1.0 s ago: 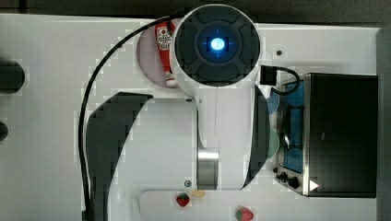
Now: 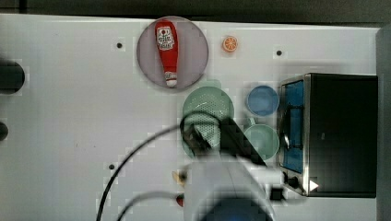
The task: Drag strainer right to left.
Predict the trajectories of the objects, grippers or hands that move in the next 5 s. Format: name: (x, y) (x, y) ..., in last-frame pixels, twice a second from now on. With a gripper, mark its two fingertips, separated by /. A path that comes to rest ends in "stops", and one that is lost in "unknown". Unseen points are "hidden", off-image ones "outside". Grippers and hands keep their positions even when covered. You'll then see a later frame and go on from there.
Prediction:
green oval strainer: (208, 125) (208, 125) (208, 125) (203, 125) (199, 125) (188, 126) (173, 127) (156, 126) (130, 126) (109, 125) (96, 125)
gripper: (221, 174)/(197, 140) (208, 165)/(198, 138) (200, 142)/(196, 117) (197, 144)/(194, 120) (183, 146)/(181, 122) (168, 146)/(165, 122) (154, 145)/(153, 120) (135, 143)/(136, 118) (114, 145)/(115, 120) (94, 142)/(95, 117) (87, 142)/(89, 118)

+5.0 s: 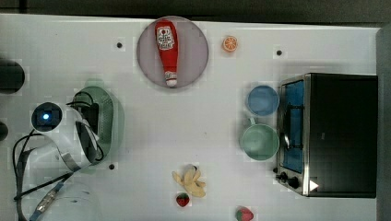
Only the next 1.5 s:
green oval strainer: (95, 125) (94, 123) (87, 128) (88, 128)
gripper: (86, 142)/(88, 118) (76, 135)/(79, 110) (75, 149)/(75, 125) (78, 129)/(66, 101)

